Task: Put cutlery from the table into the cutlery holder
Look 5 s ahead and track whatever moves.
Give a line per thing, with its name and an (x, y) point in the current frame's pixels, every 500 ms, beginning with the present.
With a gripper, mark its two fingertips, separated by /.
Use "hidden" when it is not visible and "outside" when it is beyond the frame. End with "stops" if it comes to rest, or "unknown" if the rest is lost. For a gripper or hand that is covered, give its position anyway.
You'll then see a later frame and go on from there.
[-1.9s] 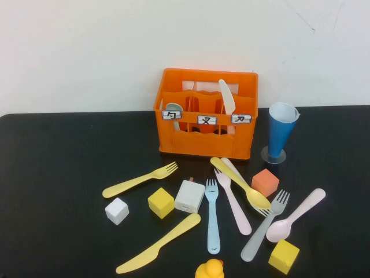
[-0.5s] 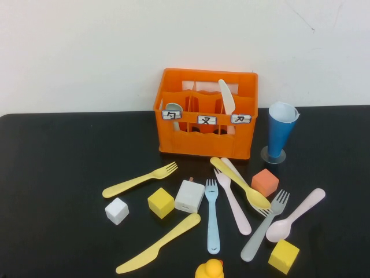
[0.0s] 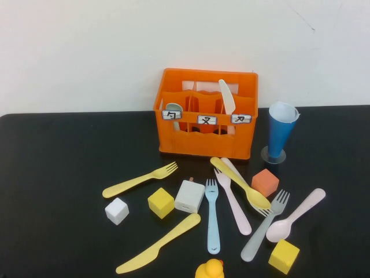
pink plastic spoon: (294, 217) (294, 217) (294, 217) (294, 217) (293, 216) (290, 212) (287, 208) (279, 162) (273, 110) (263, 80) (237, 49)
yellow plastic spoon: (243, 185) (243, 185) (243, 185) (243, 185) (242, 185) (240, 187) (237, 188) stops
gray plastic fork: (264, 226) (264, 226) (264, 226) (264, 226) (264, 226) (260, 226) (256, 225) stops
robot's right gripper: outside outside (326, 215)/(318, 196) (315, 219)/(302, 200) (303, 222)/(291, 206) (301, 228)/(289, 213) (295, 222)/(291, 216) (254, 176)/(256, 169) (270, 116)/(277, 113) (259, 79)/(267, 76) (228, 50)/(235, 47)

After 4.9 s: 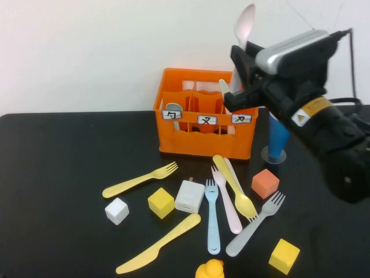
pink plastic spoon: (240, 46) (224, 61) (209, 75) (196, 73) (185, 59) (176, 79) (174, 103) (174, 113) stops
robot's right gripper: (236, 51)/(243, 48) (201, 71)/(207, 68) (201, 82)/(207, 79) (201, 79)/(207, 76) (184, 61)/(190, 58) (171, 80)/(177, 77) (166, 76)/(179, 69) (199, 40)/(212, 33) (274, 72)/(279, 68) (291, 134)/(295, 130) (303, 139)/(307, 135)

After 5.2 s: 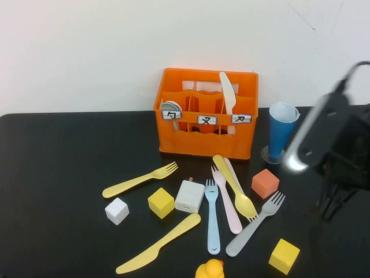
yellow plastic knife: (158, 246) (158, 246) (158, 246) (158, 246) (157, 246) (146, 243) (127, 215) (124, 127) (194, 46) (209, 22) (226, 27)
robot's right gripper: (303, 156)/(305, 152) (254, 199)/(254, 195) (195, 239)/(188, 224) (187, 240)/(176, 222) (181, 242)/(173, 229) (176, 242)/(173, 234) (142, 248)/(142, 239) (139, 153)/(147, 147) (199, 78)/(209, 73) (208, 48)/(218, 44) (223, 53)/(232, 50)

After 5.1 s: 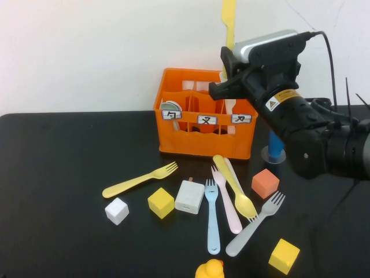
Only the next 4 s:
yellow plastic knife: (230, 28) (236, 56) (242, 85) (246, 102) stops
robot's right gripper: (225, 54)/(234, 51) (239, 78)/(247, 76) (235, 88)/(249, 84) (271, 62)/(280, 60) (317, 89)/(317, 88) outside outside outside outside

